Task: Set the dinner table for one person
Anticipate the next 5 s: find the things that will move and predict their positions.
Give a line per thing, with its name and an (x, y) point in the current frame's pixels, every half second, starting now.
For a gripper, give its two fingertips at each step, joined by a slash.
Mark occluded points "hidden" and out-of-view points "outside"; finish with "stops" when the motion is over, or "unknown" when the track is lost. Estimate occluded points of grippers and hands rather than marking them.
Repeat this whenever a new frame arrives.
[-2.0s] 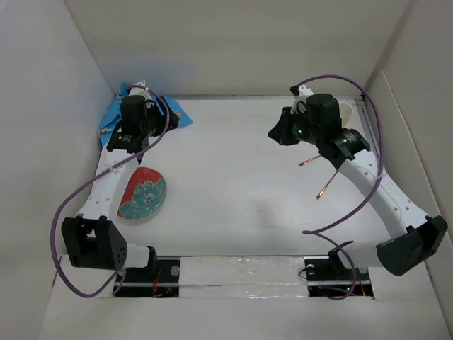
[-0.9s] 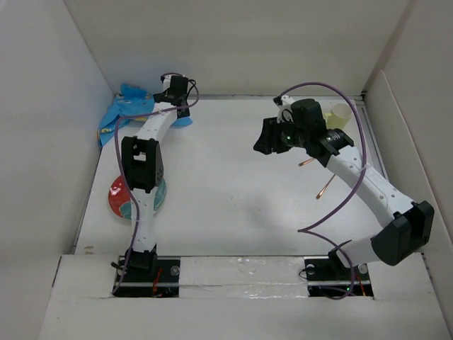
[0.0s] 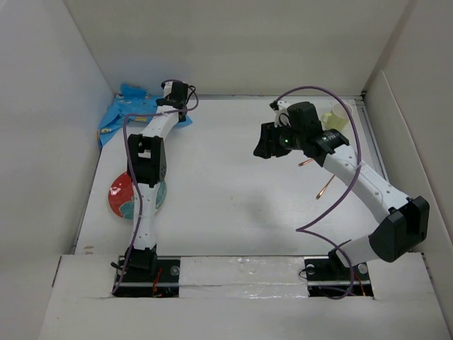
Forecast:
blue patterned cloth placemat: (138, 113) (146, 111) (178, 107) (199, 142) (198, 157) (198, 157) (199, 157) (208, 151) (228, 135) (236, 135) (233, 158)
robot's left gripper: (164, 122)/(174, 120) (169, 122)/(170, 122) (162, 44)/(165, 43) (171, 39)/(174, 39) (177, 84)/(179, 84) (179, 88)/(181, 87) (178, 90)/(180, 89) (176, 90)/(178, 89) (156, 75)/(158, 74) (143, 96)/(145, 94) (178, 123)/(180, 122)
robot's right gripper: (254, 153)/(263, 150) (258, 153)/(258, 153) (252, 137)/(252, 137) (248, 127)/(260, 124) (255, 180)/(262, 179) (248, 184)/(258, 183) (248, 166)/(259, 166) (256, 162)/(256, 162) (290, 110)/(290, 110) (323, 89)/(323, 89) (282, 113)/(283, 114)

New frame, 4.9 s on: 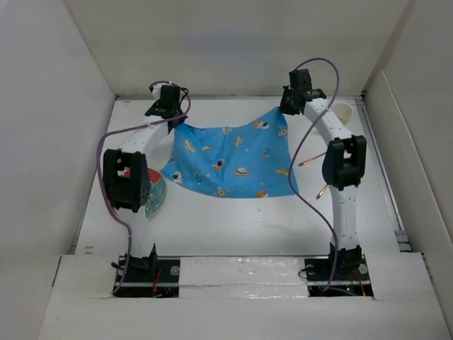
red and teal floral plate: (137, 193) (137, 193) (137, 193) (137, 193) (134, 193) (126, 194) (122, 195) stops
robot's left gripper: (176, 119)/(178, 119) (160, 131)/(170, 125) (170, 159)/(172, 159) (175, 175)/(181, 172) (170, 187)/(176, 184) (155, 181)/(164, 175) (162, 173)/(164, 172) (162, 179)/(164, 178) (151, 179)/(159, 174) (155, 129)/(169, 122) (160, 134)/(172, 128)
robot's right gripper: (283, 111)/(283, 111) (287, 115)/(288, 115) (272, 167)/(272, 167) (266, 175)/(266, 175) (261, 173)/(261, 173) (267, 169)/(267, 169) (272, 171)/(272, 171) (275, 169)/(278, 169) (281, 168)/(285, 169) (280, 169)/(280, 169) (268, 175)/(268, 175)

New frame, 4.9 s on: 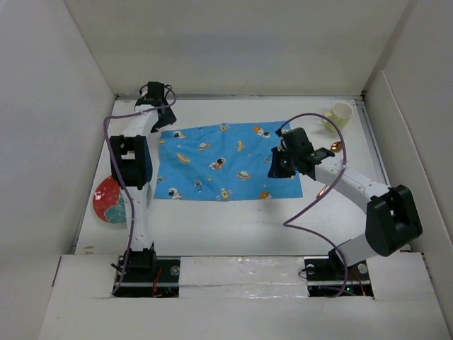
robot's left gripper: (159, 130)/(171, 125) (168, 136)/(172, 135) (165, 126)/(167, 126) (155, 123)/(170, 117) (157, 131)/(171, 126) (163, 126)/(170, 123) (166, 125)/(168, 125) (164, 125)/(166, 124) (160, 121)/(173, 115) (142, 95)/(144, 93) (143, 162)/(153, 156)
robot's right gripper: (268, 175)/(268, 175) (265, 175)/(265, 175) (263, 171)/(263, 171) (268, 157)/(273, 157) (286, 128)/(294, 132) (283, 130)/(290, 132) (288, 134)/(296, 137) (291, 132)/(295, 133) (270, 116)/(270, 116) (202, 167)/(202, 167) (156, 181)/(162, 181)

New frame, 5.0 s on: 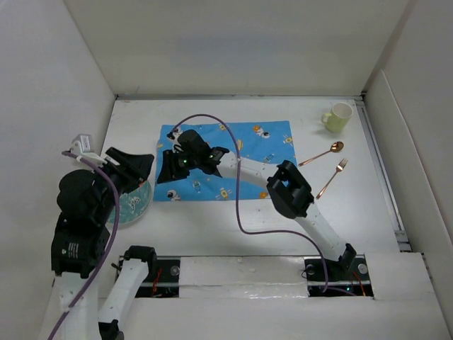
red and teal floral plate: (122, 197) (122, 197) (122, 197) (129, 193) (159, 157) (220, 135) (222, 154) (225, 157) stops
robot's left gripper: (143, 159)/(153, 153) (148, 169)/(161, 165) (145, 174)/(160, 170) (133, 174)/(149, 168) (125, 148)/(140, 139) (157, 124)/(171, 116) (165, 120)/(179, 113) (170, 125)/(183, 120) (168, 130)/(180, 125) (168, 141)/(173, 140) (162, 141)/(172, 139)
robot's right gripper: (158, 182)/(163, 181) (148, 190)/(154, 189) (144, 196)/(150, 196) (148, 196)/(148, 196) (181, 153)/(181, 153) (245, 145)/(245, 145) (246, 156)/(246, 156) (246, 155)/(247, 156) (266, 141)/(266, 141) (349, 99)/(358, 107) (346, 121)/(349, 123)

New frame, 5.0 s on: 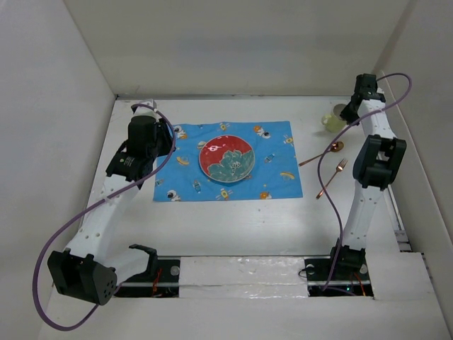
light green mug: (337, 118) (311, 106) (286, 110) (282, 120) (282, 122) (282, 123) (282, 123) (282, 123) (282, 123) hidden hidden
copper spoon: (323, 153) (323, 153) (323, 153) (323, 153) (323, 153) (323, 153) (323, 153) (323, 153) (309, 129) (273, 136) (263, 151)
robot's left gripper: (162, 141)/(172, 139) (162, 142)/(176, 139) (160, 142)/(180, 138) (160, 142)/(179, 138) (161, 142)/(180, 138) (170, 144)/(172, 144) (167, 145)/(173, 143) (166, 144)/(172, 143) (166, 146)/(174, 145) (169, 148)/(178, 146) (169, 148)/(179, 146)
robot's right gripper: (346, 121)/(349, 123) (331, 109)/(332, 110) (291, 113)/(292, 113) (292, 121)/(293, 121) (291, 109)/(300, 111) (330, 127)/(334, 129) (321, 151)/(327, 154) (326, 155)/(326, 155) (320, 129)/(320, 129) (264, 134)/(264, 134) (262, 151)/(262, 151)

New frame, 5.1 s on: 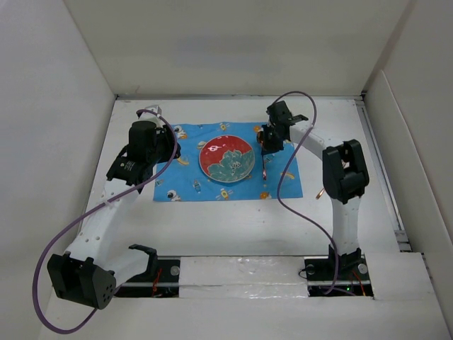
copper fork: (333, 178) (333, 178) (333, 178) (333, 178) (331, 178) (271, 133) (201, 152) (188, 156) (188, 162) stops
robot's left gripper: (169, 148)/(179, 146) (169, 148)/(179, 146) (174, 147)/(176, 147) (174, 148)/(179, 147) (174, 150)/(180, 149) (183, 147)/(193, 146) (177, 134)/(189, 132) (173, 135)/(185, 133) (173, 139)/(186, 137) (174, 141)/(187, 138) (164, 122)/(178, 118)
robot's right gripper: (262, 153)/(262, 153) (261, 155)/(265, 156) (298, 151)/(298, 151) (333, 177)/(340, 181) (333, 177)/(333, 177) (275, 131)/(275, 131) (198, 152)/(198, 152) (186, 156)/(186, 156) (187, 161)/(187, 161) (182, 158)/(189, 159) (208, 129)/(226, 129)

